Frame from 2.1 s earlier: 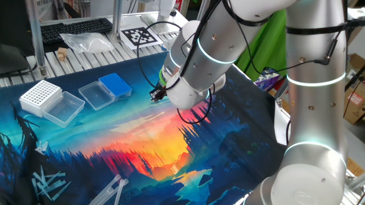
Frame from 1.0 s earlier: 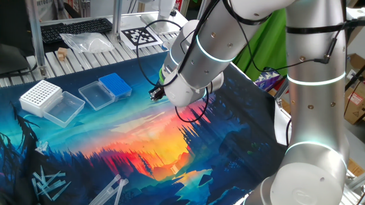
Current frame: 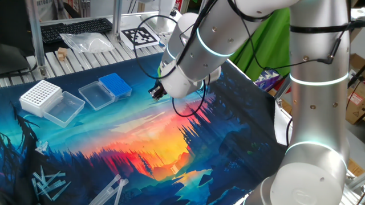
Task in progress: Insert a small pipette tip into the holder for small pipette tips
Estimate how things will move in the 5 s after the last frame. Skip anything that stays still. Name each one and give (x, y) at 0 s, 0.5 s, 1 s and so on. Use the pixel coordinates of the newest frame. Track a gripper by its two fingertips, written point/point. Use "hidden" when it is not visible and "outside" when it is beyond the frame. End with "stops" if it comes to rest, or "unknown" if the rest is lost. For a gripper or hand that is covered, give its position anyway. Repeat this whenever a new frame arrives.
small clear pipette tip: (155, 100) (155, 99) (155, 98) (153, 97) (149, 96) (145, 95) (142, 95) (140, 95) (139, 94) (137, 93) (135, 92)
gripper: (156, 98)/(156, 98) (156, 98)/(157, 98) (155, 97)/(155, 97) (151, 96)/(152, 96) (147, 95)/(148, 95) (144, 95)/(144, 94) (141, 95)/(142, 95) (140, 95)/(140, 95) (138, 95)/(138, 95) (136, 92)/(137, 91) (135, 90)/(135, 90)

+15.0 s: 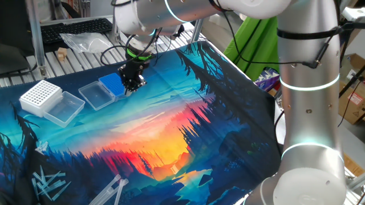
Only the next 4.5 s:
small clear pipette tip: (126, 95) (125, 95) (124, 95) (124, 96) (122, 95) (120, 95) stops
gripper: (126, 94)/(127, 94) (125, 95)/(125, 95) (124, 96)/(124, 96) (124, 97)/(124, 97) (122, 96)/(122, 96) stops

